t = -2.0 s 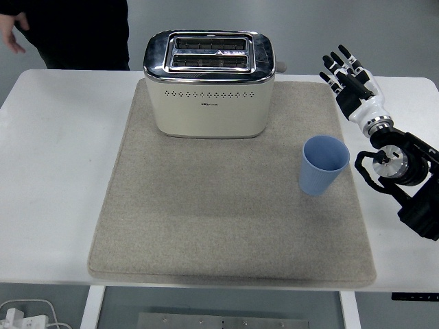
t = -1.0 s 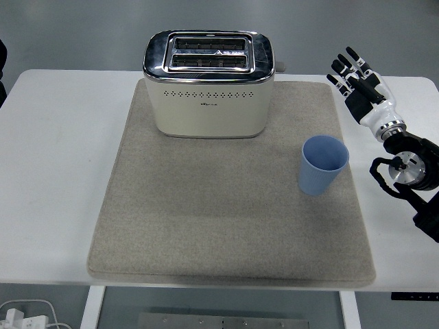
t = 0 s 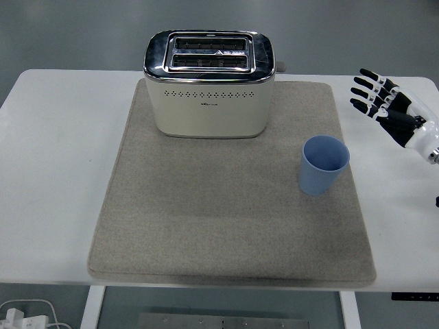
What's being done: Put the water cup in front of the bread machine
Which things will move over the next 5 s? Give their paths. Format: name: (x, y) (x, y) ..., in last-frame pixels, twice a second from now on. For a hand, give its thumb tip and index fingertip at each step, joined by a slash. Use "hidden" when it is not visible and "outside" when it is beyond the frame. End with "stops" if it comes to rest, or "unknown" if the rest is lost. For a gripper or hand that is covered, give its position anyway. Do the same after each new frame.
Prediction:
blue plastic cup: (322, 165) (322, 165) (322, 165) (322, 165) (322, 165) (322, 165) (322, 165) (322, 165) (322, 165) (315, 166) (310, 167)
black and white robot hand: (377, 118)/(361, 71) (360, 132)/(365, 95) (377, 149)/(379, 108) (379, 175)/(379, 132) (368, 189)/(368, 145) (352, 193)/(353, 147) (334, 190)/(337, 143) (324, 187)/(328, 140) (312, 183)/(316, 136) (300, 185)/(304, 138) (292, 188)/(296, 142)

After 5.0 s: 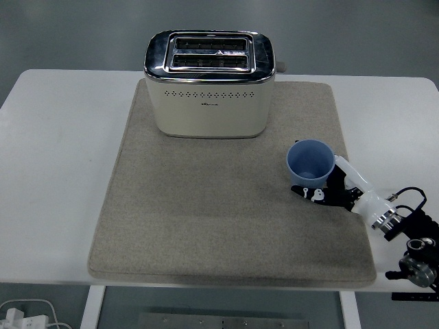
blue plastic cup: (310, 167) (311, 169) (309, 163) (283, 153) (244, 147) (213, 139) (202, 138) (206, 140) (209, 140) (214, 139) (221, 140)
black and white robot hand: (292, 188)/(296, 142) (292, 188)/(299, 147) (291, 180)/(298, 141) (265, 171)/(273, 132) (229, 167)/(234, 127) (199, 160)/(203, 120) (188, 159)/(191, 119) (192, 160)/(195, 121) (195, 158)/(200, 121) (197, 154)/(205, 118) (204, 151)/(214, 118)

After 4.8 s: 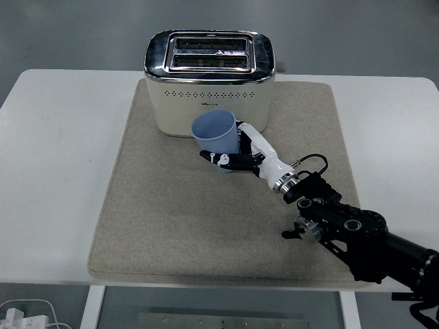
blue plastic cup: (217, 140) (226, 140) (228, 140) (228, 143) (228, 145) (225, 146) (224, 147) (223, 148) (226, 147) (228, 145) (231, 145)
black and white robot hand: (200, 153)/(209, 119) (209, 149)/(220, 117) (211, 151)/(222, 117) (210, 152)/(222, 115) (210, 153)/(222, 116) (206, 153)/(218, 114) (205, 154)/(217, 114) (205, 157)/(217, 116) (209, 152)/(221, 114) (216, 153)/(227, 116) (224, 152)/(233, 115)

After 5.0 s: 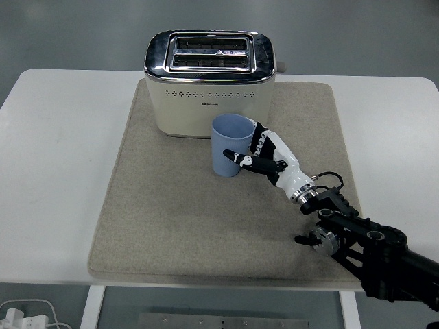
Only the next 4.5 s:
black and white robot hand: (224, 152)/(233, 115) (230, 151)/(240, 114) (240, 151)/(251, 113) (244, 152)/(257, 114) (260, 148)/(273, 111) (281, 137)/(295, 100) (318, 108)/(334, 76) (345, 80)/(358, 56) (336, 73)/(338, 45) (327, 67)/(318, 36)

